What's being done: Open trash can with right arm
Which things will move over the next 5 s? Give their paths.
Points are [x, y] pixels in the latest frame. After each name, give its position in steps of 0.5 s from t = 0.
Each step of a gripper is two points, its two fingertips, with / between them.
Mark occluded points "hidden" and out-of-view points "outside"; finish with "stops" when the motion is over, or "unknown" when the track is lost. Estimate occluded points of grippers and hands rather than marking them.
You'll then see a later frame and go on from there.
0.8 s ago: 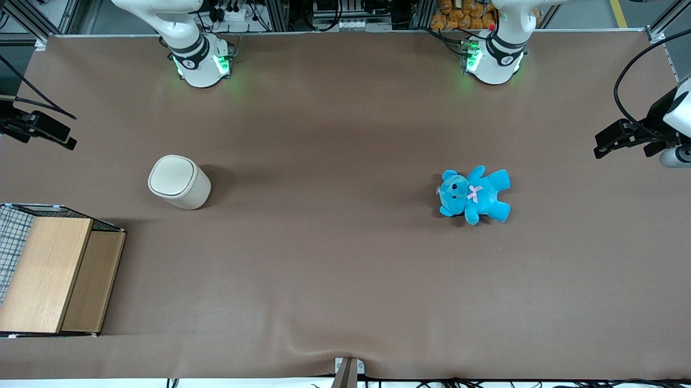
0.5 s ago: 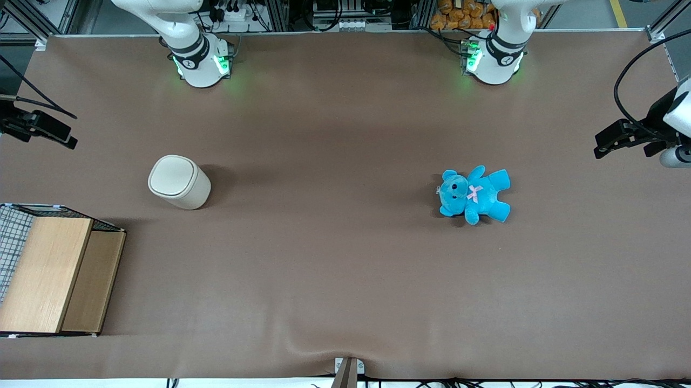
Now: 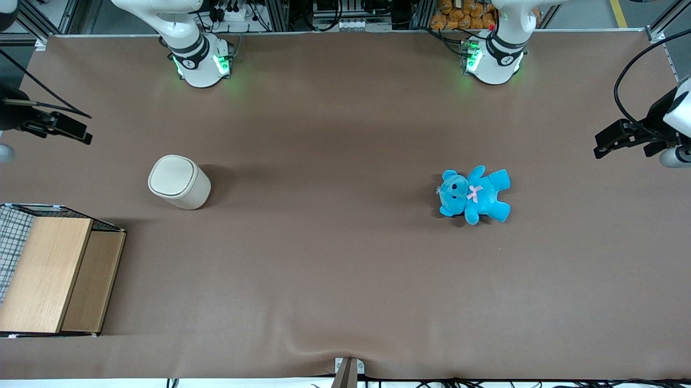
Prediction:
left gripper: [90, 142]/[92, 138] [116, 142]/[117, 138] [132, 143]/[134, 140] [147, 147]/[149, 143] [155, 157]/[158, 153] [155, 165]/[157, 162] [154, 173]/[157, 170] [157, 176]/[159, 173] [158, 178]/[160, 174] [154, 176]/[156, 172] [146, 171]/[148, 167]

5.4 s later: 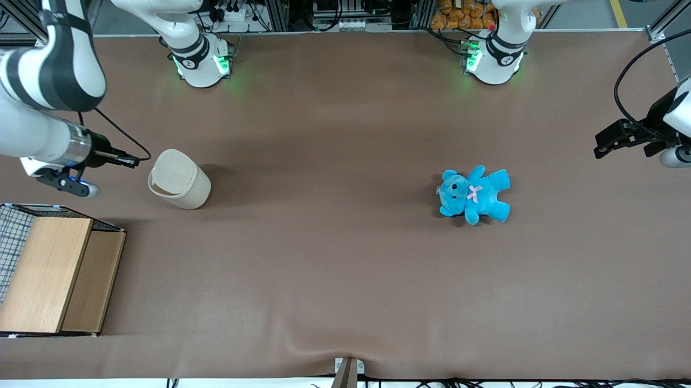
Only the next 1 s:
left gripper: [137, 166]/[139, 162] [130, 162]/[132, 157] [101, 155]/[103, 151]

